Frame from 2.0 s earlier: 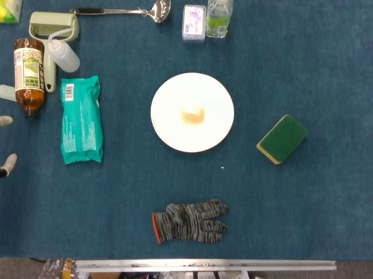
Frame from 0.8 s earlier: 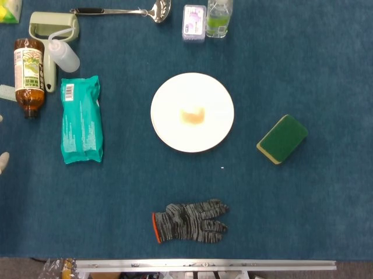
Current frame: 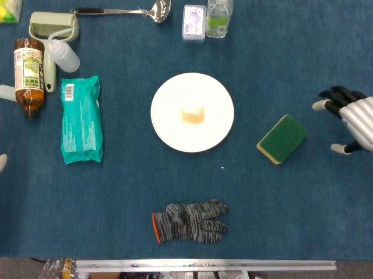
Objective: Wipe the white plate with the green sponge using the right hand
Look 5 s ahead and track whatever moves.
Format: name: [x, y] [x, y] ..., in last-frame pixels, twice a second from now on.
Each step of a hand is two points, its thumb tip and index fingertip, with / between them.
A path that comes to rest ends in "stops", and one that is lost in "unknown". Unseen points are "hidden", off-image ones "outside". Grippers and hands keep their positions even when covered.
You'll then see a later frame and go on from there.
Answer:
green and yellow sponge: [282, 139] [282, 139] [282, 139] [282, 139] [282, 140] [280, 136] [273, 116] [255, 104] [234, 101] [218, 104] [205, 104]
left robot hand: [5, 156]/[0, 120] [5, 158]/[0, 123] [4, 160]/[0, 124] [4, 162]/[0, 126] [4, 163]/[0, 128] [4, 163]/[0, 128] [2, 162]/[0, 128] [2, 164]/[0, 129] [3, 165]/[0, 131] [3, 167]/[0, 133] [2, 169]/[0, 135]
right robot hand: [333, 147]/[314, 107] [315, 146]/[293, 109] [306, 149]/[283, 113] [300, 147]/[276, 113] [297, 148]/[276, 117] [295, 144]/[278, 116] [289, 124]/[272, 96] [270, 111]/[251, 84] [249, 108]/[230, 82] [233, 110]/[213, 86] [221, 108]/[201, 85]

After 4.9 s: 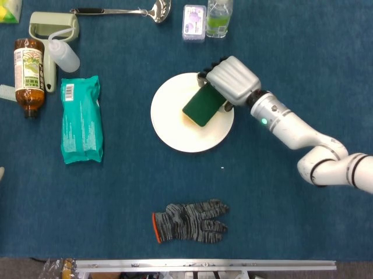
green and yellow sponge: [205, 104] [204, 103] [214, 96] [194, 102] [206, 99] [205, 97] [208, 98] [218, 94] [212, 98] [222, 96] [217, 95]
white plate: [192, 113] [192, 113] [192, 113] [192, 113] [200, 110] stops
right robot hand: [221, 109]/[202, 85] [223, 106]/[200, 84] [231, 102]/[210, 77] [212, 105]/[191, 82] [224, 102]/[203, 80] [224, 101]/[202, 77] [226, 102]/[205, 78] [235, 98]/[215, 74] [229, 102]/[209, 78] [239, 101]/[219, 76] [234, 100]/[215, 75]

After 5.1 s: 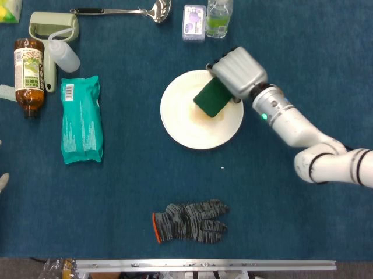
green and yellow sponge: [215, 95] [208, 98] [222, 91] [211, 99] [229, 92] [227, 90] [221, 95] [240, 87] [230, 93] [246, 101] [281, 114]
left robot hand: [7, 174]/[0, 142] [5, 176]/[1, 143] [9, 175]/[3, 142] [6, 176]/[1, 143] [8, 176]/[0, 144] [8, 176]/[2, 143] [6, 178]/[0, 145] [9, 177]/[2, 145] [9, 177]/[2, 145] [10, 176]/[3, 143] [16, 173]/[9, 140]
right robot hand: [232, 99]/[213, 75] [226, 102]/[206, 78] [239, 96]/[220, 71] [228, 103]/[207, 79] [246, 97]/[226, 73] [244, 95]/[225, 69] [239, 99]/[218, 75] [256, 92]/[237, 67] [247, 98]/[228, 72] [262, 107]/[244, 80] [297, 122]/[281, 92]

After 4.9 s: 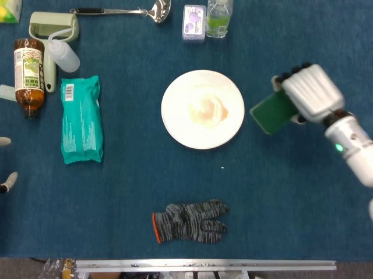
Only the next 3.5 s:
green and yellow sponge: [276, 110] [298, 131] [311, 144] stops
left robot hand: [15, 174]/[9, 141] [18, 172]/[12, 138] [19, 170]/[14, 137] [20, 164]/[15, 131] [19, 153]/[14, 119] [18, 151]/[12, 118] [16, 160]/[12, 128] [15, 165]/[12, 133]
right robot hand: [293, 118]/[276, 88] [313, 140]/[300, 109] [324, 156]/[308, 116] [335, 154]/[318, 96] [356, 145]/[346, 80] outside outside outside

